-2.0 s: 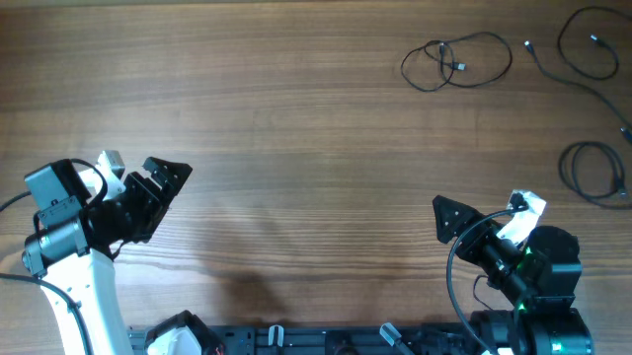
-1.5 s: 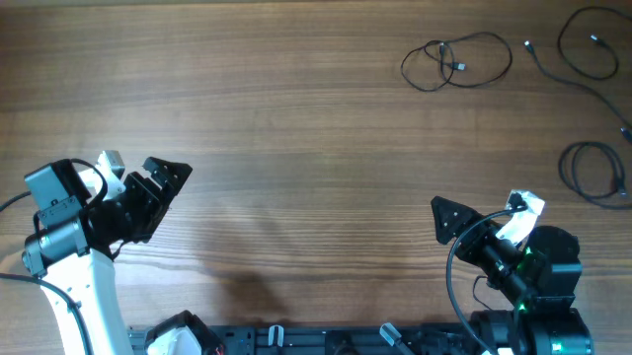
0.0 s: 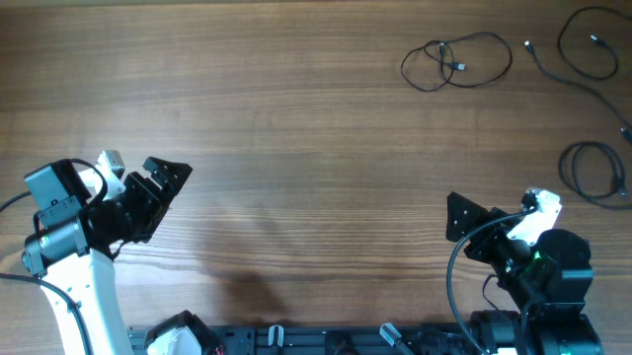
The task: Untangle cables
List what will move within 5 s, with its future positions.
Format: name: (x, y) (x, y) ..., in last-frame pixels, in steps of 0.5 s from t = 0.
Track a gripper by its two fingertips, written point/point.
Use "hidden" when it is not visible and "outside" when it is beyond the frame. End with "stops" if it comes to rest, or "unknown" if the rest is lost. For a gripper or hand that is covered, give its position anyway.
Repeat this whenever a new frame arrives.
robot's right gripper: (451, 196)/(490, 210) (453, 195)/(493, 210) (479, 193)/(521, 207) (484, 173)/(528, 180) (481, 173)/(519, 186) (470, 176)/(519, 182) (462, 179)/(516, 179) stops

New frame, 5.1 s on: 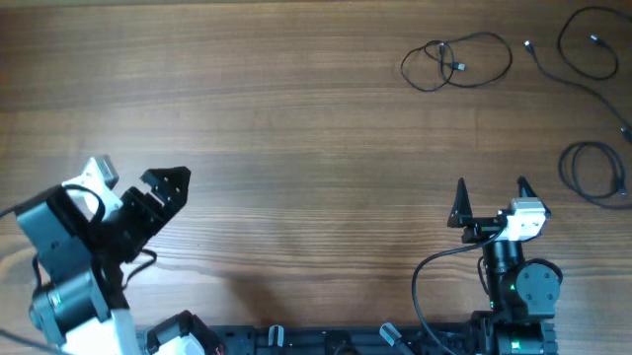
robot's left gripper: (158, 200)/(187, 171) (184, 213)/(229, 211) (197, 221)/(243, 234) (194, 196)/(240, 209) (188, 184)/(236, 192) (192, 186)/(241, 194) (192, 185)/(242, 196) (179, 185)/(231, 192) stops

